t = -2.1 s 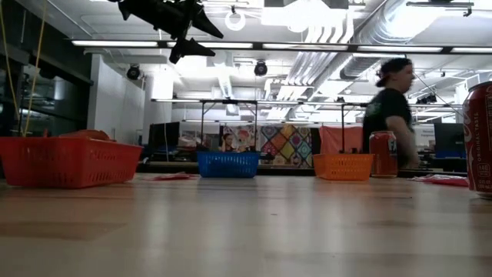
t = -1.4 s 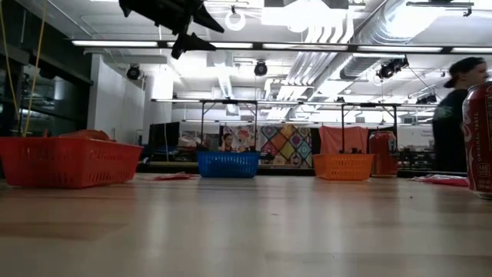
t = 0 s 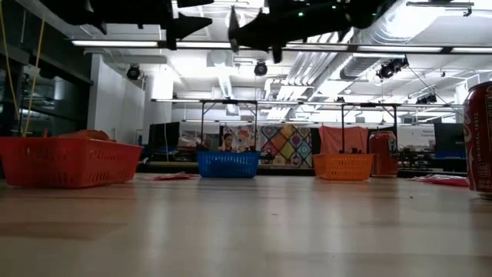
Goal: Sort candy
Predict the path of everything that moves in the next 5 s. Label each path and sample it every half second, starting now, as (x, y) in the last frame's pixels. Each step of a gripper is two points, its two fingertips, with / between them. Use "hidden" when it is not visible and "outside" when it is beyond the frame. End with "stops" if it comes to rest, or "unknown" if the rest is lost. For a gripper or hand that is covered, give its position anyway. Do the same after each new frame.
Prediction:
small silver-wrapped candy: (234, 30) (221, 29) (218, 30) (208, 35) (196, 45) (221, 103) (241, 148) hidden hidden hidden hidden
robot's left gripper: (212, 21)/(213, 2) (224, 22)/(225, 4) (224, 21)/(225, 17) (192, 40)/(192, 40) (197, 44)/(197, 44) (244, 106)/(244, 106) (246, 147)/(246, 147) (239, 141)/(248, 136) (217, 68)/(225, 55) (199, 54)/(207, 39) (197, 55)/(205, 40)
robot's right gripper: (231, 39)/(231, 40) (218, 33)/(219, 34) (218, 32)/(219, 34) (265, 50)/(273, 53) (292, 48)/(302, 52) (292, 48)/(303, 53) (293, 49)/(303, 54) (294, 51)/(304, 55) (313, 24)/(315, 50) outside outside

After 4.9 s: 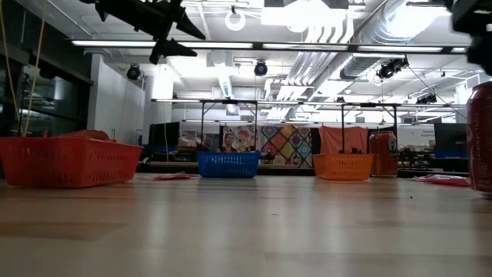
small silver-wrapped candy: hidden hidden hidden hidden hidden hidden hidden hidden hidden (417, 72) (335, 74)
red Coca-Cola can: (487, 139) (483, 142) (480, 142) (477, 142) (475, 143) stops
robot's right gripper: outside outside outside outside outside outside outside outside outside outside (322, 75)/(322, 75)

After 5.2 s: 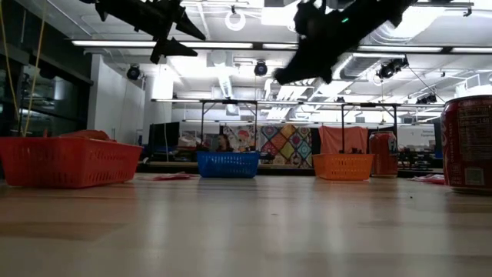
small silver-wrapped candy: (281, 75) (268, 71) (261, 68) (261, 68) (259, 64) (256, 52) (244, 53) (219, 68) (214, 116) (214, 147) (214, 144)
robot's left gripper: (198, 54)/(205, 40) (219, 26)/(222, 7) (233, 46)/(237, 27) (235, 40)/(239, 21) (240, 44)/(244, 29) (254, 55)/(257, 39) (259, 42)/(260, 39) (218, 59)/(218, 59) (232, 117)/(232, 117) (213, 154)/(216, 154) (213, 110)/(223, 105)
robot's right gripper: (279, 82)/(279, 82) (256, 71)/(256, 71) (256, 71)/(256, 71) (256, 71)/(256, 71) (257, 72)/(257, 72) (251, 56)/(251, 56) (250, 55)/(250, 55) (277, 65)/(282, 75) (281, 66)/(288, 77) stops

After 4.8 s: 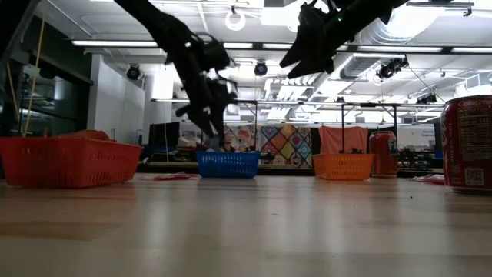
red candy packet: (173, 177) (173, 177) (173, 177) (173, 175) (183, 149) (216, 76) (228, 82) (239, 85) (264, 95) (297, 121) (330, 146)
robot's left gripper: (213, 139)/(221, 138) (180, 84)/(192, 79) (165, 141)/(179, 139) (162, 180)/(174, 183) (190, 147)/(191, 147) (217, 77)/(217, 77) (227, 85)/(227, 85) (232, 87)/(232, 87) (188, 90)/(189, 92) (176, 80)/(184, 72) (177, 73)/(185, 64)
robot's right gripper: (281, 67)/(288, 77) (280, 65)/(288, 77) (279, 64)/(288, 77) (279, 64)/(288, 78) (279, 63)/(287, 77) (249, 35)/(256, 59) (237, 62)/(247, 85) (243, 75)/(245, 80) (283, 82)/(283, 82) (339, 120)/(339, 120) (336, 150)/(336, 150)

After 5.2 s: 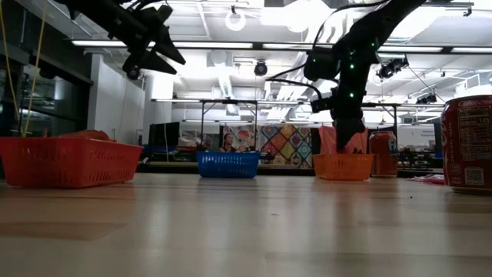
robot's left gripper: (177, 73)/(185, 64) (166, 70)/(175, 63) (131, 125)/(143, 126) (121, 137)/(134, 138) (122, 137)/(135, 138) (120, 137)/(133, 139) (114, 138)/(127, 139) (114, 138)/(127, 139) (106, 143)/(120, 145) (111, 150)/(125, 152) (103, 163)/(115, 164)
robot's right gripper: (339, 150)/(338, 147) (325, 116)/(333, 114) (312, 85)/(324, 89) stops

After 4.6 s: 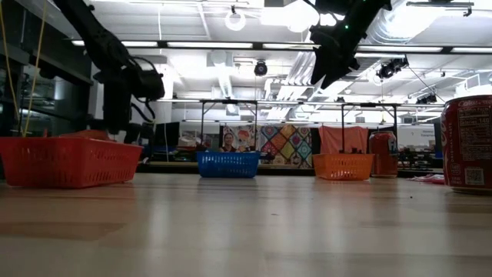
red candy packet: hidden hidden hidden (195, 72) (202, 70) (210, 66) (213, 58) (222, 55) (239, 62) (260, 73) (282, 85)
robot's left gripper: (109, 153)/(123, 154) (105, 166)/(116, 168) (114, 177)/(115, 177) (173, 105)/(173, 105) (193, 78)/(193, 78) (202, 70)/(202, 70) (201, 71)/(201, 71) (209, 64)/(209, 64) (225, 72)/(225, 72) (227, 69)/(227, 69) (203, 81)/(207, 82)
robot's right gripper: (312, 85)/(322, 90) (313, 85)/(322, 89) (313, 85)/(322, 90) (295, 70)/(303, 78) (289, 63)/(297, 72) (289, 63)/(297, 72) (284, 54)/(292, 68) (243, 36)/(251, 60) (239, 39)/(248, 59) (250, 60)/(251, 62) (293, 79)/(293, 79)

